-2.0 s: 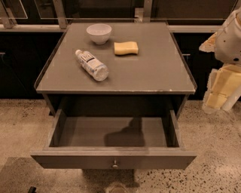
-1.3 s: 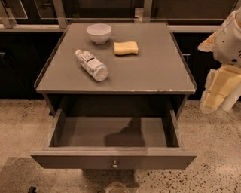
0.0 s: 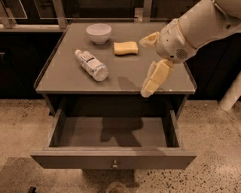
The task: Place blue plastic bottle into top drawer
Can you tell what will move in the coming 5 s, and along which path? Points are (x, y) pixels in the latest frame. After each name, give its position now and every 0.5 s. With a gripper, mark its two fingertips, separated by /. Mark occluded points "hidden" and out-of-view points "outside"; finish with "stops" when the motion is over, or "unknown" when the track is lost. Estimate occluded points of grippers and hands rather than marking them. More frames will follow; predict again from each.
robot gripper: (139, 43)/(144, 95) (133, 42)/(135, 93) (119, 45)/(120, 92) (108, 49)/(110, 92) (111, 49)/(109, 92) (112, 50)/(106, 92) (111, 51)/(101, 93) (106, 52)/(95, 91) (97, 48)/(88, 86) (91, 45)/(83, 83) (91, 44)/(83, 82)

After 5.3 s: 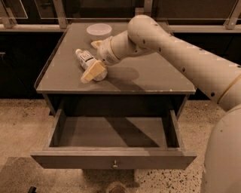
clear plastic bottle with blue and white label: (92, 65) (91, 65) (91, 65) (91, 64) (90, 63) (84, 62) (82, 61) (82, 64) (86, 77) (91, 89) (96, 101)
robot gripper: (92, 43)/(83, 81) (91, 43)/(83, 81) (91, 44)/(83, 82) (92, 48)/(84, 83) (91, 52)/(85, 81) (89, 55)/(84, 76) (88, 55)/(85, 71) (90, 57)/(86, 73) (96, 69)/(92, 88) (101, 81)/(97, 102) (106, 93)/(102, 114)

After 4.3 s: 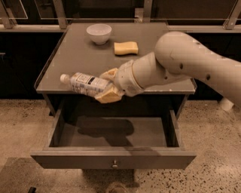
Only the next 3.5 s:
clear plastic bottle with blue and white label: (89, 85) (94, 97) (99, 109) (105, 120) (108, 124) (110, 129) (110, 134) (110, 138)
robot gripper: (99, 77)/(95, 98) (104, 89)/(100, 110) (109, 102)/(105, 122) (114, 113)/(111, 132) (118, 119)/(115, 136) (119, 122)/(117, 140) (118, 125)/(116, 143) (117, 126)/(116, 146)

